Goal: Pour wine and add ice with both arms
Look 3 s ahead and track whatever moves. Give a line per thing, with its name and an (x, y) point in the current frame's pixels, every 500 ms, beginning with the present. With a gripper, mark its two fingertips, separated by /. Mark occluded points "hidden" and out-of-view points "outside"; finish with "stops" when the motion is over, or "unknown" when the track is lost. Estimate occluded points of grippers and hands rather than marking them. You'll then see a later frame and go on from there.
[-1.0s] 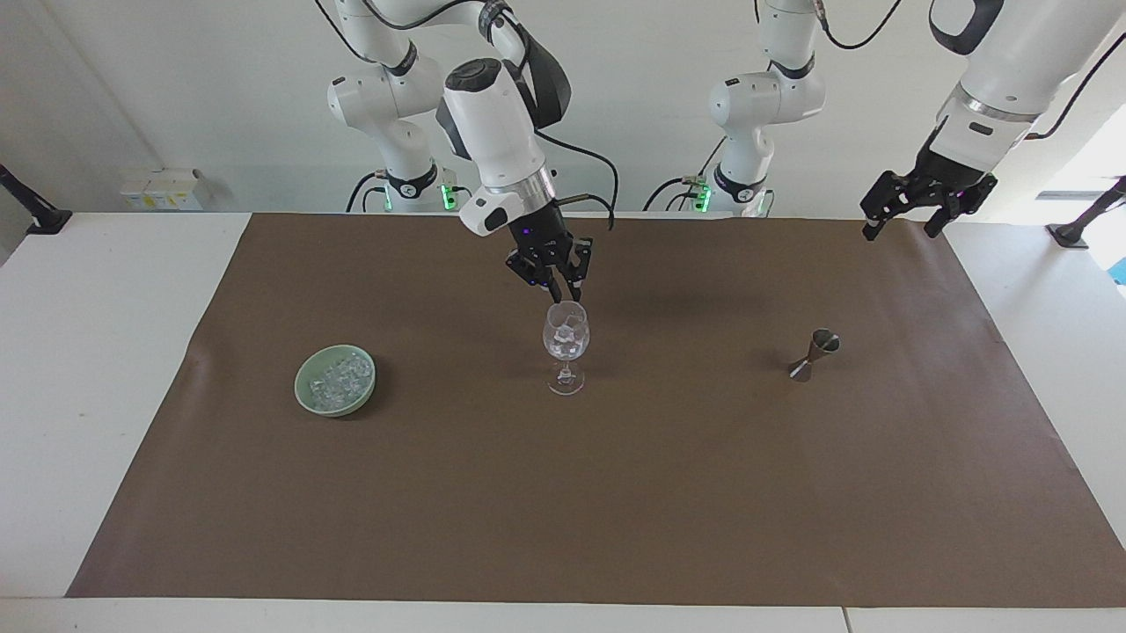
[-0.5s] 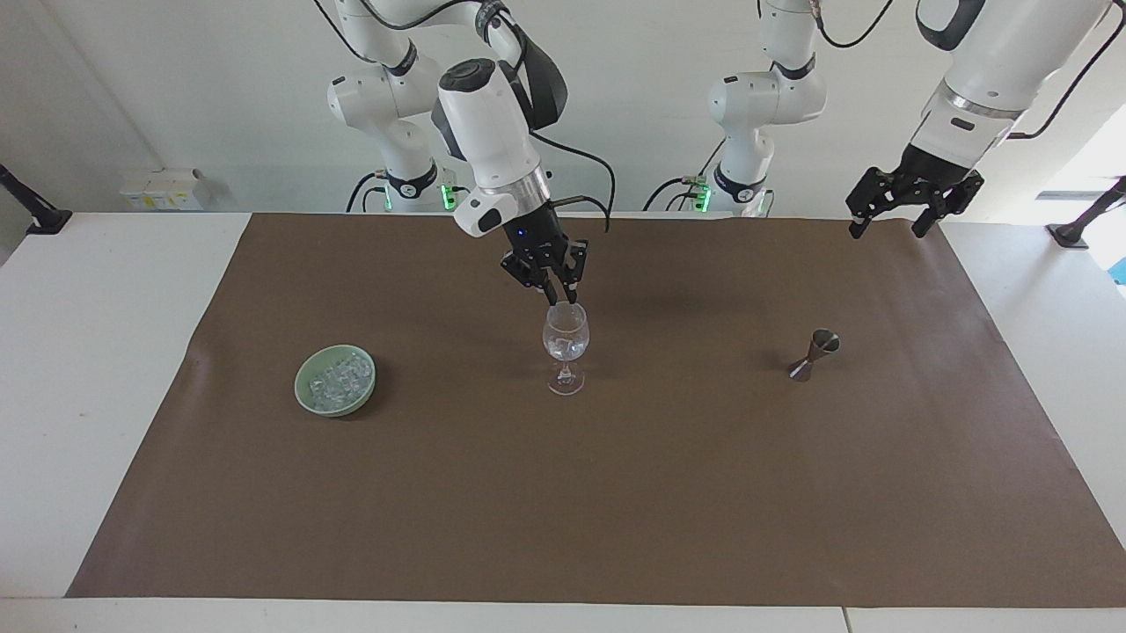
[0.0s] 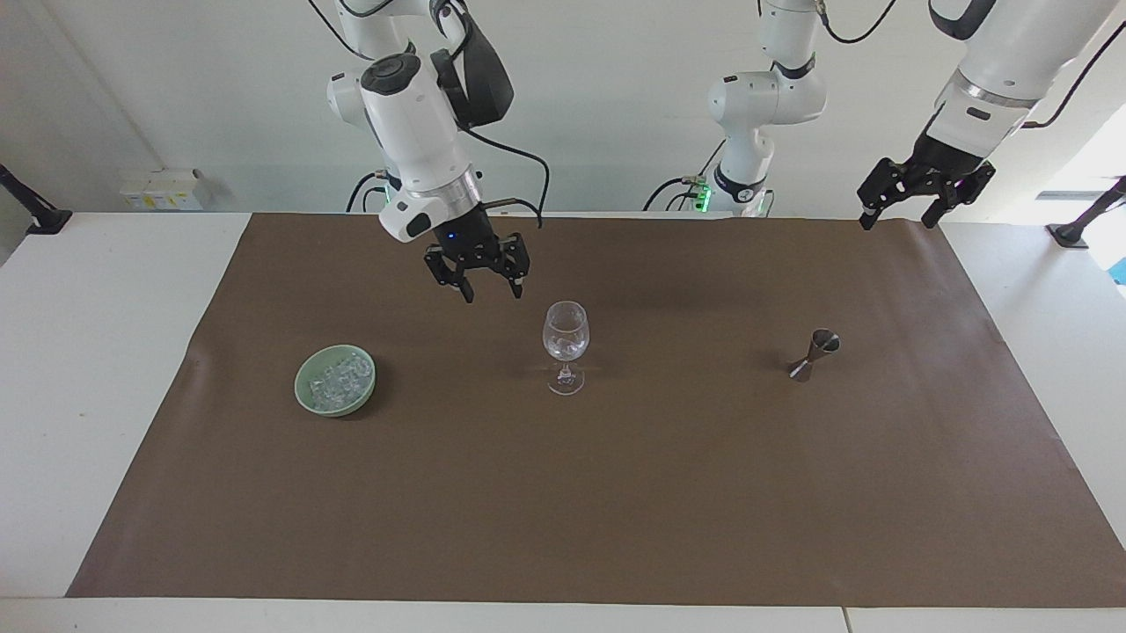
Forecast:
robot's right gripper: (468, 300)/(512, 295) (408, 303)/(463, 301) (349, 273)/(409, 277) (329, 264)/(390, 268) (329, 274)/(387, 277) (317, 274)/(375, 278) (317, 276)/(375, 279)

